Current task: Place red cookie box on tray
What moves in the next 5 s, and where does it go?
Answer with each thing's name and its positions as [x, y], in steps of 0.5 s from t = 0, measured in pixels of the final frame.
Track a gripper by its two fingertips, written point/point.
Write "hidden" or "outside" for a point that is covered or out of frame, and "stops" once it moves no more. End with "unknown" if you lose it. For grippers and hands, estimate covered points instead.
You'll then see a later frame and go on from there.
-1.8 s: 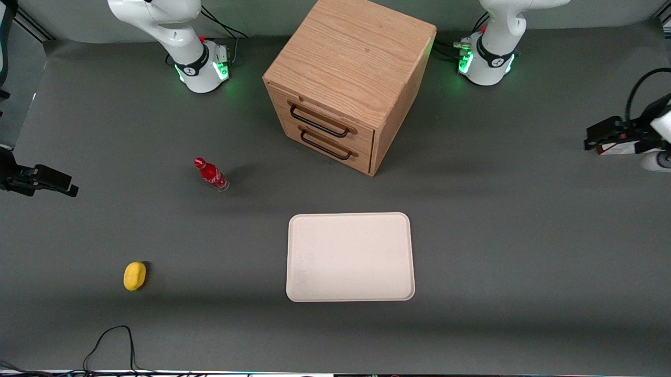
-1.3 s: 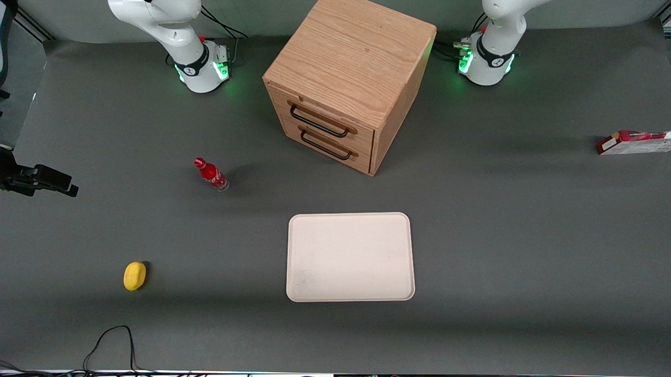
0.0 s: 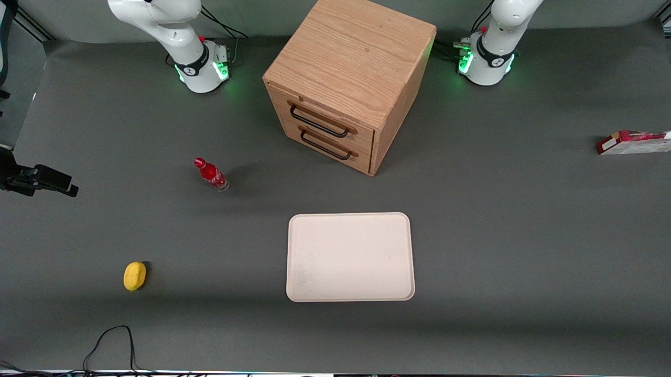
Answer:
red cookie box: [639, 142] [639, 142] [639, 142] [639, 142] [639, 142] [639, 142] [639, 142] [639, 143] [661, 137] hidden hidden
gripper: outside outside outside outside outside/[662, 117] [661, 150]/[652, 126] [654, 144]/[651, 137] [653, 141]/[652, 141] outside outside outside

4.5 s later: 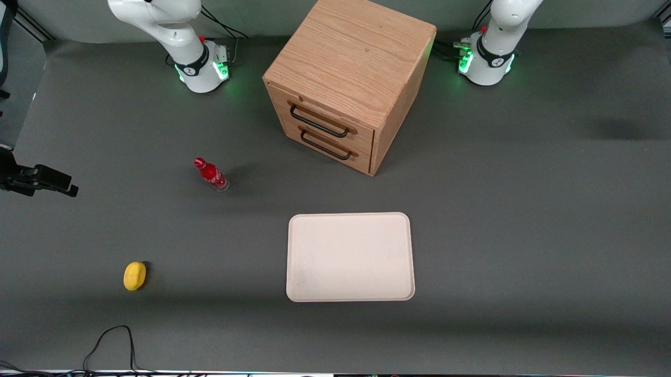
red cookie box: hidden hidden hidden [642, 177] [566, 180] [489, 184] [426, 191] [413, 212] [399, 232] [398, 244] [399, 251]
gripper: outside outside outside [650, 170]/[651, 170] [555, 181]/[555, 181] [479, 177]/[480, 177] [419, 171]/[420, 171] [415, 192]/[416, 192] [397, 232]/[397, 232] [401, 248]/[402, 248] [398, 250]/[399, 250]

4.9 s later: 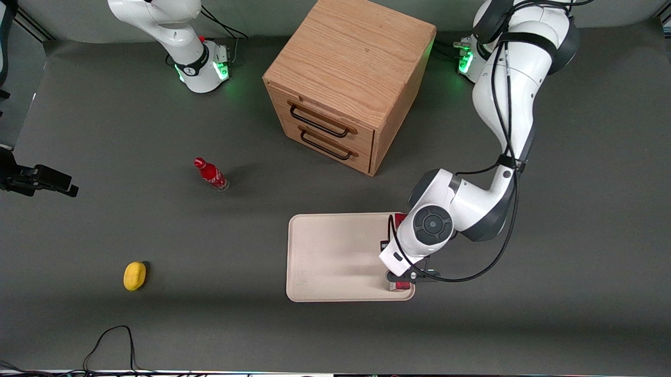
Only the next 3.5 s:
gripper: [399, 250]/[399, 250] [393, 251]/[409, 251] [398, 227]/[433, 226] [434, 169]/[478, 166] [519, 155]/[567, 150] [550, 158]/[595, 153] [572, 163]/[617, 159] [577, 169]/[622, 166]

